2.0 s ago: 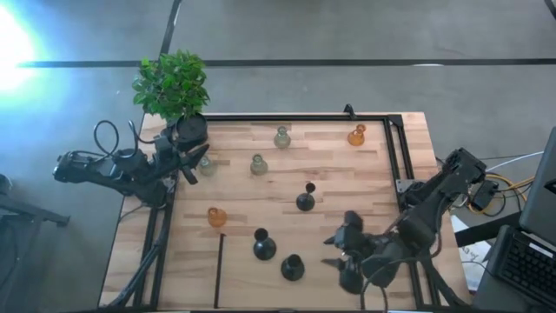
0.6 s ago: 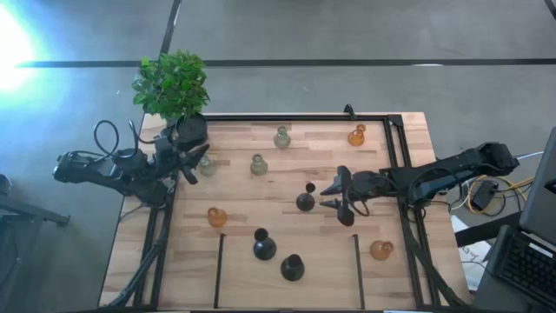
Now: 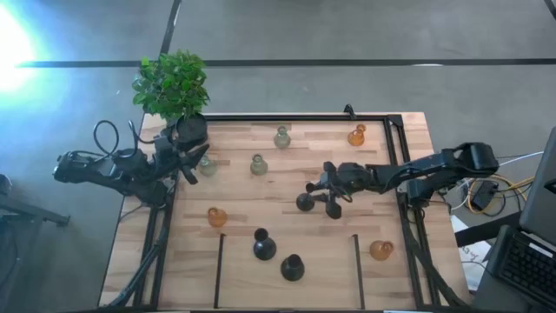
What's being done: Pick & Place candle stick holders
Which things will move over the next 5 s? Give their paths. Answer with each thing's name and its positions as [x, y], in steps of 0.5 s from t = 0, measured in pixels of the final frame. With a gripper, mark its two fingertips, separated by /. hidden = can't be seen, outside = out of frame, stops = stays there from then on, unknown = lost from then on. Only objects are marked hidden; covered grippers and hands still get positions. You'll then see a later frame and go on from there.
black candle holder: [306, 199] [314, 197] [323, 194] [325, 235] [324, 268] [325, 285] [325, 288] stops
robot's right gripper: [306, 197]/[306, 191] [301, 191]/[301, 190] [325, 176]/[325, 176] [322, 232]/[322, 232] [320, 268]/[320, 268] [322, 280]/[322, 280] [320, 285]/[320, 285] stops

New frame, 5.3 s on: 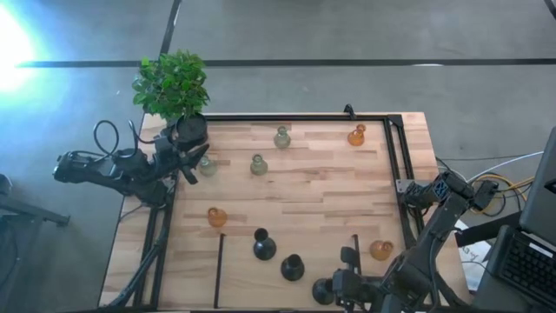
robot's right gripper: [319, 290]/[320, 285] [319, 294]/[320, 280] [320, 300]/[322, 278] [326, 305]/[327, 281] [344, 304]/[345, 281] [369, 285]/[370, 264] [368, 222]/[372, 207] [367, 141]/[373, 134] [344, 135]/[348, 129] [349, 128]/[355, 124] [352, 129]/[359, 126]

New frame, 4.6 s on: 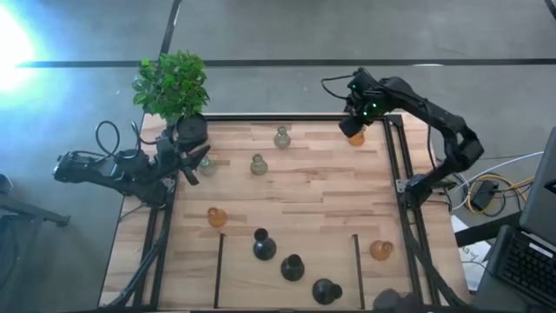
amber glass candle holder: [356, 136] [356, 136] [356, 136] [356, 136] [356, 136] [356, 141] [349, 150] [342, 157] [338, 162] stops
robot's right gripper: [349, 128]/[355, 124] [354, 129]/[360, 126] [353, 132]/[357, 128] [357, 134]/[361, 130] [355, 134]/[359, 129] [352, 138]/[355, 135] [346, 147]/[349, 143] [340, 155]/[342, 152] [332, 156]/[333, 152] [346, 150]/[348, 145] [348, 152]/[351, 147]

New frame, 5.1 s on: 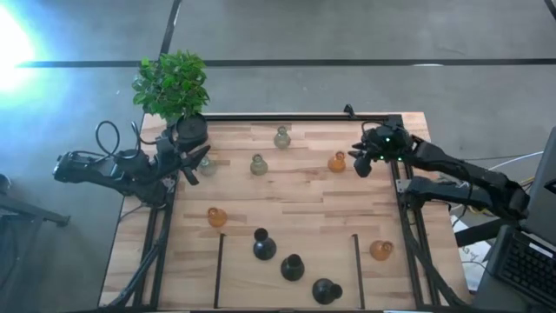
amber glass candle holder: [337, 163] [337, 163] [337, 163] [337, 162] [334, 160] [333, 162] [336, 159] [354, 177] [364, 197] [355, 218] [337, 233]
robot's right gripper: [347, 152]/[350, 147] [341, 162]/[347, 152] [337, 164]/[343, 154] [332, 162]/[337, 154] [331, 155]/[333, 151] [330, 156]/[332, 153] [335, 154]/[336, 150] [353, 166]/[351, 160] [371, 199]/[366, 193] [358, 221]/[352, 215] [337, 235]/[332, 229]

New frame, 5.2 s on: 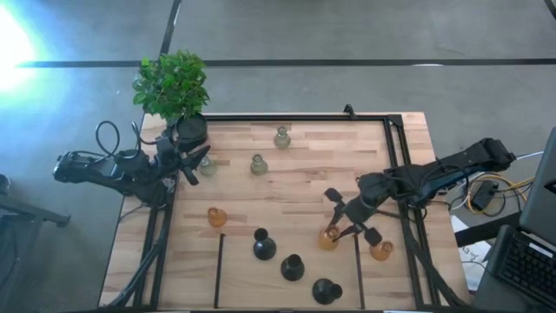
amber glass candle holder: [329, 238] [324, 248] [316, 251] [313, 249] [310, 248] [307, 245] [301, 239] [293, 246] stops
robot's right gripper: [331, 240]/[326, 234] [325, 250]/[320, 244] [316, 254]/[312, 248] [314, 255]/[309, 249] [312, 253]/[307, 247] [308, 249]/[304, 243] [302, 242]/[298, 236] [294, 249]/[289, 244] [291, 250]/[286, 244] [290, 250]/[285, 244] [288, 246]/[284, 240]

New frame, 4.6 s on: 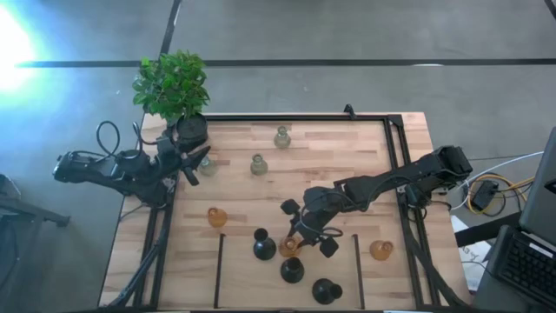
robot's right gripper: [290, 250]/[285, 244] [288, 246]/[284, 241] [289, 248]/[284, 242] [290, 248]/[285, 242] [289, 247]/[282, 238] [290, 250]/[284, 243] [289, 250]/[282, 242] [289, 251]/[281, 240] [293, 250]/[284, 238] [303, 245]/[293, 234] [298, 239]/[298, 239]

